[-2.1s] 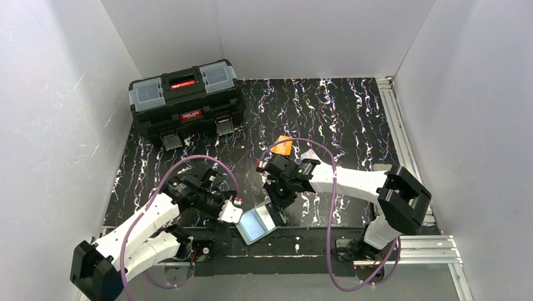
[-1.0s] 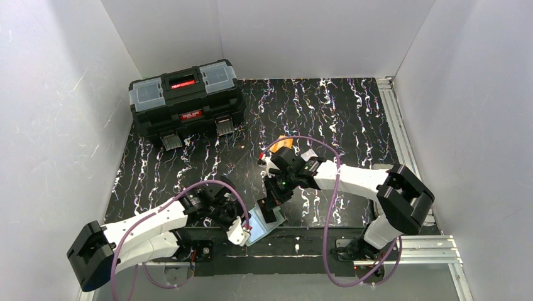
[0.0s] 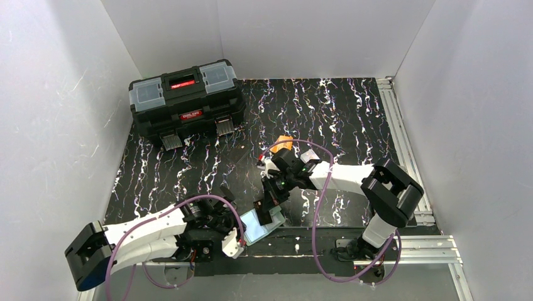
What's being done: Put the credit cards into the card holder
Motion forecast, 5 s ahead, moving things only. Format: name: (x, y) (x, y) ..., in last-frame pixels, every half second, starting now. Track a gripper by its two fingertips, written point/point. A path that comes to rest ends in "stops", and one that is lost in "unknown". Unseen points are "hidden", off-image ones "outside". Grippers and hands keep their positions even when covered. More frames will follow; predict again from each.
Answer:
black credit card: (262, 212) (266, 216) (266, 219) stops
robot's right gripper: (263, 210)/(263, 210) (267, 214)/(267, 214) (267, 218)/(267, 218) (266, 218)/(266, 218) (263, 220)/(266, 218) (258, 221)/(266, 215) (254, 225)/(264, 216) (256, 226)/(269, 211) (260, 222)/(273, 209) (259, 227)/(271, 215) (258, 230)/(269, 219)

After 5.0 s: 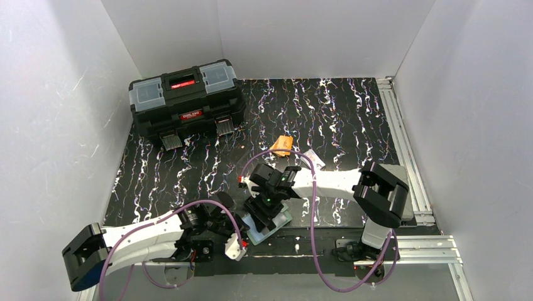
robot's left gripper: (251, 228)/(249, 230) (251, 228)/(249, 230) (251, 228)/(250, 230) (252, 228)/(250, 230) (251, 228)/(250, 230) (251, 221)/(250, 223) (255, 207)/(254, 209) (253, 160)/(254, 169) (265, 131)/(268, 140) (272, 135)/(275, 142) (275, 134)/(277, 141)
robot's right gripper: (257, 231)/(267, 221) (261, 223)/(272, 213) (259, 230)/(270, 220) (258, 232)/(269, 221) (255, 231)/(264, 221) (259, 213)/(269, 204) (268, 216)/(280, 208) (285, 139)/(301, 139) (286, 131)/(299, 137) (286, 131)/(297, 137) (285, 135)/(295, 141)

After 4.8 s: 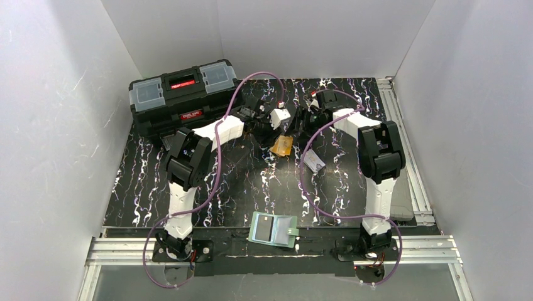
robot's left gripper: (273, 135)/(275, 142) (275, 134)/(278, 140) (275, 136)/(278, 142) (276, 133)/(279, 140) (278, 135)/(280, 142) (280, 137)/(282, 143) (283, 139)/(285, 145) (280, 140)/(282, 146) (273, 138)/(275, 144) (275, 138)/(277, 145) (278, 139)/(280, 145)
robot's right gripper: (286, 133)/(297, 139) (285, 135)/(294, 141) (283, 138)/(291, 144) (283, 139)/(290, 144) (283, 139)/(290, 145) (283, 139)/(290, 145) (282, 140)/(288, 146) stops

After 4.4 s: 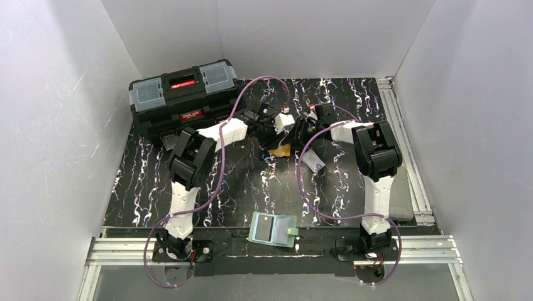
orange credit card: (283, 148) (286, 146) (288, 145) (291, 143) (292, 148) (291, 186) (291, 223) (288, 223) (286, 223) (286, 221) (285, 218)
robot's left gripper: (278, 139)/(279, 145) (280, 139)/(281, 145) (280, 139)/(282, 145) (280, 138)/(282, 145) (265, 128)/(270, 141) (243, 163)/(246, 188) (250, 198)/(240, 223) (254, 210)/(240, 229) (263, 219)/(253, 230) (261, 222)/(258, 225) (263, 218)/(262, 219)
robot's right gripper: (281, 142)/(287, 148) (282, 143)/(287, 148) (287, 147)/(288, 148) (290, 146)/(290, 146) (289, 150)/(289, 150) (283, 205)/(283, 205) (291, 224)/(291, 224) (288, 224)/(288, 224) (287, 223)/(287, 223) (287, 223)/(287, 223) (285, 217)/(285, 217)

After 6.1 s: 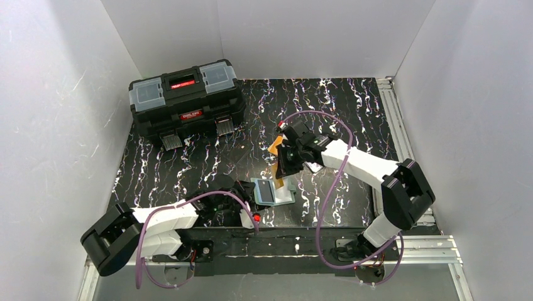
orange credit card: (277, 175) (270, 178) (262, 181) (258, 181) (257, 180) (258, 181) (259, 181) hidden hidden (286, 198) (284, 208)
robot's right gripper: (277, 176)/(277, 176) (266, 181)/(266, 181) (262, 184)/(262, 184) (257, 179)/(257, 179) (256, 180)/(256, 180) (256, 180)/(256, 180) (264, 181)/(264, 181) (261, 181)/(261, 181) (257, 181)/(257, 181) (281, 192)/(281, 192) (283, 211)/(283, 211)

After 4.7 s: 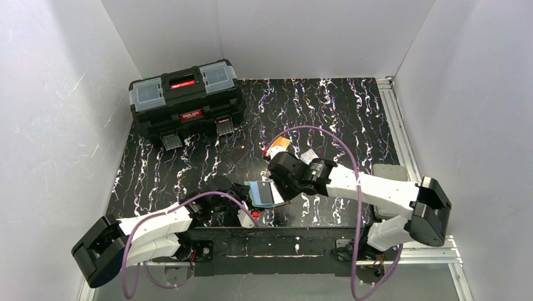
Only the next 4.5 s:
orange credit card: (286, 198) (279, 206) (266, 200) (262, 196) (264, 193) (266, 193) (267, 194) stops
robot's right gripper: (282, 194)/(282, 194) (283, 211)/(283, 211) (264, 199)/(264, 199) (262, 197)/(262, 197) (268, 192)/(268, 192) (262, 192)/(262, 192) (266, 195)/(266, 195) (261, 194)/(261, 194) (264, 194)/(264, 194) (266, 195)/(266, 195)

